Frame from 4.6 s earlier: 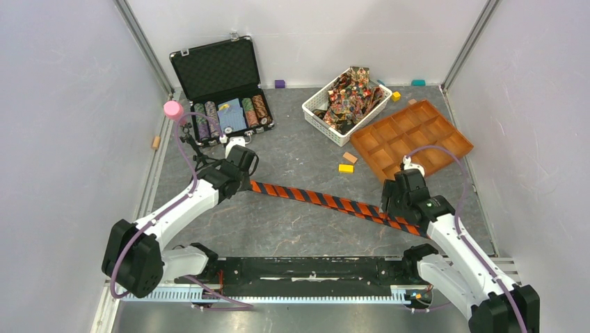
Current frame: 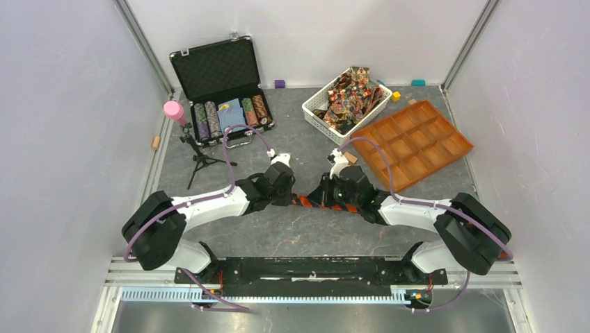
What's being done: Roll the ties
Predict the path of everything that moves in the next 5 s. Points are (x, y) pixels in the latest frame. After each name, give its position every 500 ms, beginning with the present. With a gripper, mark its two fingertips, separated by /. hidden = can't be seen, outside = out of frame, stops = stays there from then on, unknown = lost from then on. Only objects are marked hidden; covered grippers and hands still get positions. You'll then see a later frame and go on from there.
robot's left gripper: (291, 197)/(291, 197) (291, 196)/(291, 196) (291, 196)/(291, 196) (302, 196)/(302, 196) (304, 197)/(304, 197) (305, 197)/(305, 197) (303, 197)/(303, 197) (300, 196)/(309, 198) (304, 197)/(310, 198) stops
robot's right gripper: (308, 196)/(308, 196) (303, 197)/(303, 197) (302, 199)/(302, 199) (301, 198)/(301, 198) (304, 198)/(304, 198) (311, 197)/(311, 197) (318, 197)/(318, 197) (321, 199)/(321, 199) (323, 199)/(323, 199) (321, 192)/(321, 192) (307, 191)/(307, 191)

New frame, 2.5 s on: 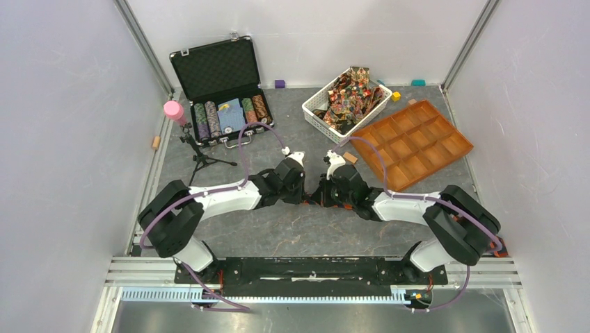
robot's left gripper: (305, 197)/(305, 197) (303, 198)/(303, 198) (300, 196)/(309, 198) (304, 197)/(311, 198) (304, 198)/(310, 200) (305, 199)/(309, 199) (305, 199)/(309, 199) (302, 193)/(312, 195) (283, 193)/(298, 194) (290, 197)/(303, 197) (298, 199)/(301, 198)

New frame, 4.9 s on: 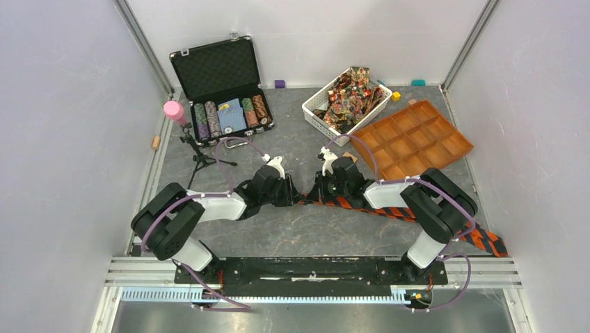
robot's left gripper: (296, 198)/(302, 198) (298, 199)/(300, 199) (295, 198)/(296, 197) (294, 195)/(296, 195) (291, 193)/(292, 193) (286, 192)/(287, 192) (287, 193)/(289, 193) (292, 194)/(293, 195) (295, 194)/(300, 199) (299, 196)/(307, 202) (302, 198)/(311, 205)
robot's right gripper: (307, 197)/(307, 197) (311, 198)/(311, 198) (314, 198)/(315, 198) (314, 198)/(314, 198) (314, 199)/(315, 198) (321, 193)/(322, 193) (343, 188)/(344, 188) (355, 195)/(357, 194) (357, 197)/(359, 196) stops

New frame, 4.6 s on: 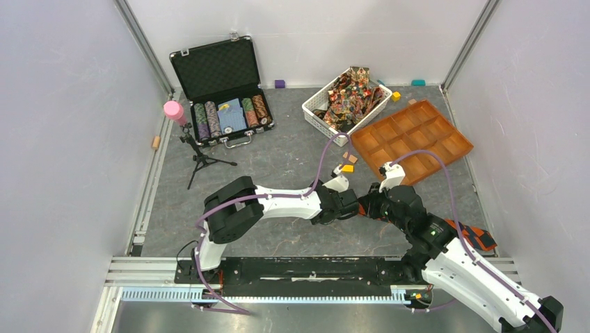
robot's left gripper: (300, 197)/(308, 203) (303, 197)/(312, 205) (304, 198)/(316, 207) (307, 196)/(320, 204) (301, 186)/(314, 192) (273, 183)/(284, 183) (282, 187)/(286, 187) (285, 190)/(288, 191) (288, 194)/(291, 194) stops
robot's right gripper: (359, 198)/(361, 198) (359, 199)/(361, 199) (359, 199)/(362, 198) (359, 199)/(362, 199) (357, 199)/(360, 199) (340, 203)/(340, 203) (321, 206)/(321, 206) (312, 200)/(312, 200) (309, 198)/(309, 198) (303, 194)/(303, 194) (301, 193)/(301, 193)

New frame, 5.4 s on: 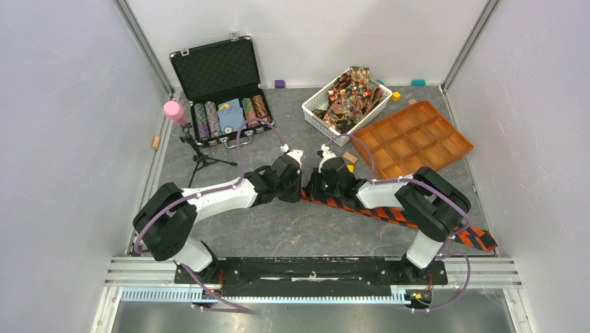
orange and navy striped tie: (395, 215) (395, 215) (395, 215) (395, 215) (395, 215) (395, 215) (395, 214) (395, 213) (395, 213) (392, 214) (381, 214)
robot's left gripper: (300, 196)/(301, 196) (301, 198)/(302, 198) (303, 198)/(303, 198) (303, 197)/(303, 197) (301, 190)/(306, 191) (290, 189)/(301, 190) (290, 190)/(302, 191) (294, 186)/(304, 187) (301, 186)/(305, 186) (298, 189)/(300, 189) (281, 189)/(284, 190)
robot's right gripper: (302, 193)/(302, 193) (306, 190)/(309, 190) (311, 192)/(314, 191) (308, 195)/(311, 194) (311, 193)/(312, 192) (311, 192)/(312, 192) (310, 191)/(311, 191) (310, 190)/(311, 190) (310, 190)/(311, 190) (311, 191)/(315, 191) (323, 194)/(328, 193)

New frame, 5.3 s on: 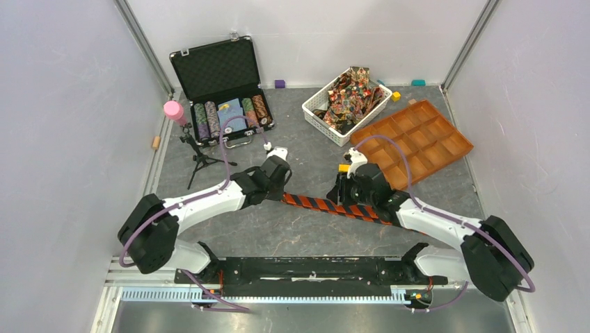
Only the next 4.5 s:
robot's left gripper: (277, 190)/(280, 191) (280, 188)/(282, 190) (286, 190)/(288, 192) (291, 192)/(294, 195) (297, 194)/(303, 200) (296, 194)/(304, 201) (300, 194)/(309, 202) (303, 196)/(310, 202) (304, 191)/(313, 198) (302, 185)/(313, 190)
robot's right gripper: (328, 195)/(333, 194) (340, 191)/(347, 190) (360, 186)/(370, 184) (363, 188)/(374, 187) stops

